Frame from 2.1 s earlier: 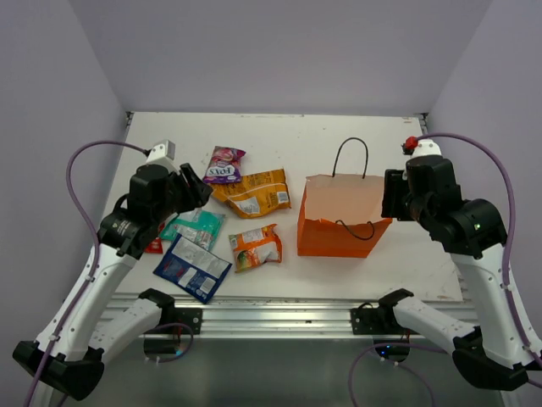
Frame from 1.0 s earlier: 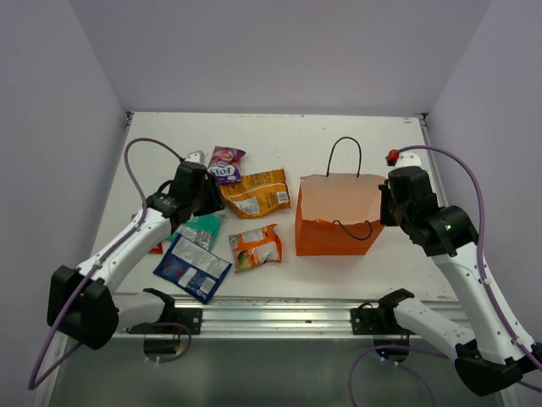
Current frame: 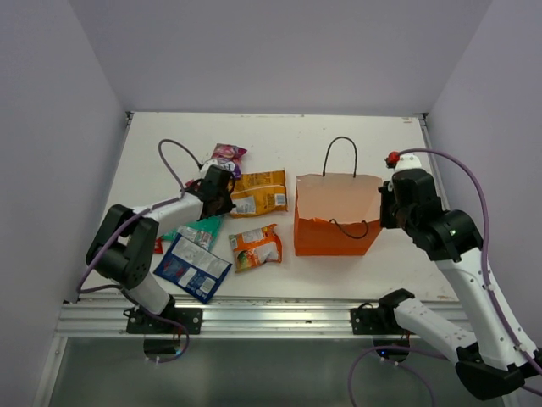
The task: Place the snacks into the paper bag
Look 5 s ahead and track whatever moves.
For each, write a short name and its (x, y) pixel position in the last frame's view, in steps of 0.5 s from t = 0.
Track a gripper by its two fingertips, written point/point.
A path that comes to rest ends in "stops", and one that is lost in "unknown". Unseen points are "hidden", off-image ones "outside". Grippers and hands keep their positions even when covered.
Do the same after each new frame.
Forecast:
orange paper bag: (337, 215) (337, 214) (341, 210) (348, 238) (338, 215) stops
yellow Kettle chips bag: (252, 193) (254, 153) (326, 126) (326, 179) (297, 147) (305, 153) (346, 168) (352, 184) (353, 192) (339, 178) (334, 179)
purple Fox's candy bag: (225, 162) hidden hidden (235, 153) hidden hidden (235, 153) stops
robot's left gripper: (228, 206)/(228, 206) (270, 136)/(270, 136) (342, 114)/(342, 114) (355, 151)/(355, 151) (305, 117)/(305, 117) (336, 117)/(336, 117) (362, 146)/(362, 146) (377, 167)/(377, 167) (375, 164)/(375, 164) (355, 149)/(355, 149) (347, 151)/(347, 151)

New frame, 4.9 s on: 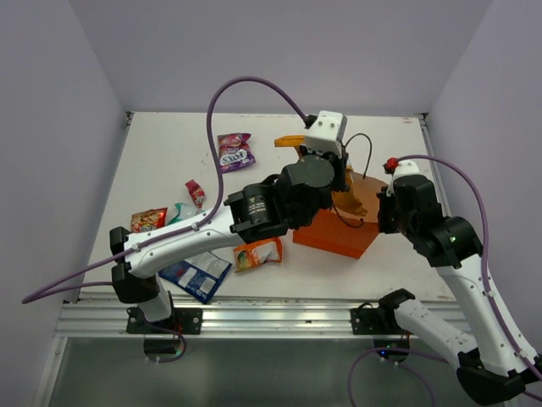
yellow Kettle chips bag: (333, 176) (347, 200) stops
dark blue snack bag: (192, 268) (192, 268) (192, 268) (193, 268) (198, 265) (288, 200) (350, 164) hidden (334, 217) stops
orange snack packet: (256, 248) (256, 248) (256, 248) (256, 248) (256, 248) (256, 248) (256, 248) (256, 248) (256, 248) (261, 248) (287, 193)
robot's left gripper: (347, 153)/(347, 153) (340, 154)/(367, 160) (215, 186)/(243, 175) (195, 277)/(218, 265) (210, 268)/(211, 268) (310, 163)/(311, 163) (359, 190)/(360, 191) (333, 192)/(359, 203) (248, 197)/(277, 191) (247, 249)/(269, 247) (277, 203)/(277, 203)

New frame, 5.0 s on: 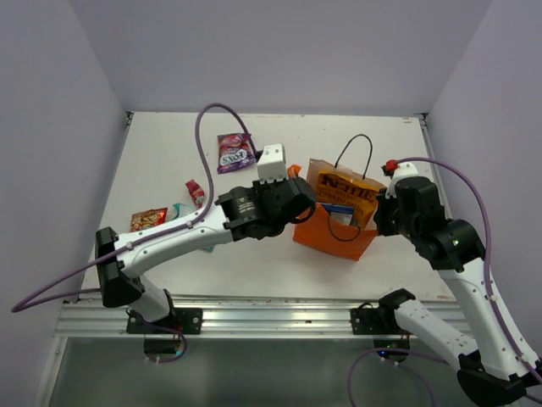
dark blue snack bag: (337, 216) hidden hidden (326, 213) (326, 213) (326, 213) (326, 213) hidden (324, 213) stops
orange snack packet: (290, 188) (360, 193) hidden (340, 221) (340, 221) (340, 221) (340, 221) hidden hidden hidden hidden
teal snack packet: (192, 226) (192, 226) (192, 226) (192, 226) (192, 228) (195, 227) (304, 148) (333, 186) (347, 213) stops
small pink snack packet: (195, 192) (195, 192) (195, 192) hidden hidden hidden hidden (183, 192) hidden (183, 192) hidden
robot's left gripper: (284, 194)/(284, 194) (349, 193)/(349, 193) (325, 187)/(361, 199) (198, 220)/(227, 205) (186, 221)/(210, 206) (193, 221)/(194, 220) (303, 144)/(303, 144) (353, 206)/(354, 206) (263, 142)/(300, 140) (215, 145)/(241, 141) (217, 147)/(234, 144)
robot's right gripper: (376, 216)/(376, 216) (376, 216)/(377, 216) (376, 217)/(377, 216) (375, 217)/(375, 217) (373, 218)/(374, 218) (373, 218)/(374, 218) (373, 218)/(374, 218) (376, 221)/(376, 221) (375, 220)/(375, 220) (373, 219)/(373, 218) (366, 211)/(367, 211)

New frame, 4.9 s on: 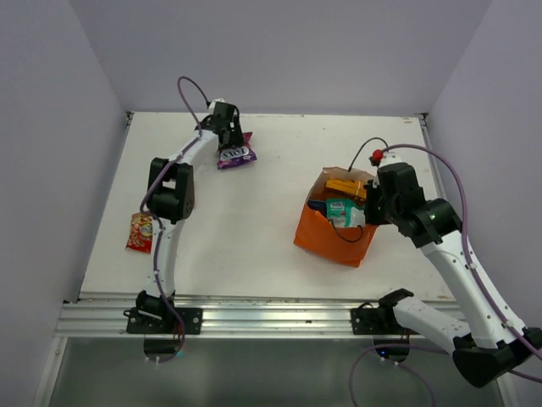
purple Fox's candy bag: (236, 150) (240, 153) (331, 177) (341, 212) (329, 217) (325, 216) stops
small pink snack packet: hidden (183, 192) (183, 192) (183, 192) hidden hidden (184, 193) (202, 185) (299, 153) (345, 206) (345, 229)
robot's left gripper: (214, 148)/(236, 143) (237, 145)/(237, 145) (330, 167)/(331, 167) (337, 205)/(345, 209) (213, 159)/(245, 147) (169, 200)/(195, 187) (175, 194)/(192, 188) (192, 176)/(192, 176) (312, 149)/(312, 149) (327, 181)/(354, 191) (180, 225)/(204, 203)

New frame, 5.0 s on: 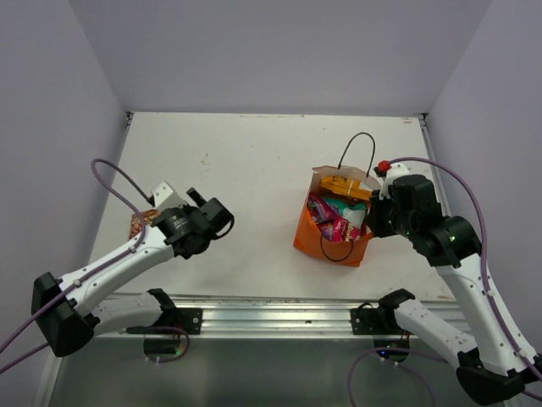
red snack packet: (147, 231) (147, 231) (146, 235) (139, 238) (139, 238) (141, 237) (173, 167) (250, 142) (349, 196) (349, 210) (347, 209)
robot's left gripper: (177, 232)/(201, 210) (146, 233)/(163, 208) (145, 228)/(145, 227) (170, 150)/(170, 150) (138, 219)/(157, 195) (127, 252)/(142, 229) (142, 198)/(143, 198) (291, 139)/(291, 139) (342, 195)/(349, 200) (300, 181)/(335, 192) (309, 206)/(310, 206)

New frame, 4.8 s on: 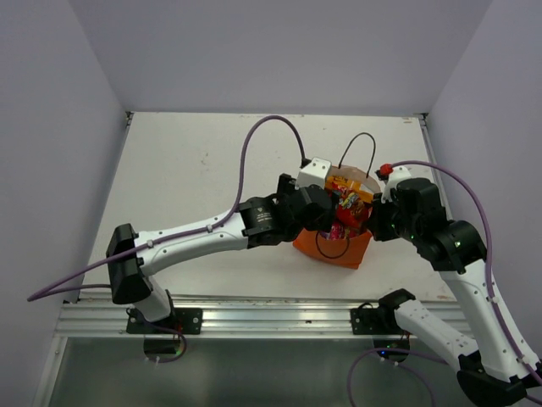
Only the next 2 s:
orange paper bag: (335, 217) (326, 220) (300, 228) (290, 230) (290, 227)
yellow Kettle chips bag: (345, 198) (337, 199) (304, 205) (293, 206) (298, 203)
purple Fox's candy bag: (322, 216) (317, 218) hidden hidden (274, 229)
small pink snack packet: (341, 231) (329, 226) hidden hidden (285, 233)
red snack packet: (349, 209) (341, 209) (310, 217) (299, 219) (302, 219)
robot's left gripper: (296, 200)/(328, 211) (292, 204)/(292, 204) (256, 219)/(256, 219) (236, 218)/(268, 215) (206, 183)/(242, 171)
robot's right gripper: (368, 223)/(368, 223) (360, 219)/(360, 219) (330, 217)/(330, 217) (311, 220)/(326, 213) (369, 197)/(387, 193)

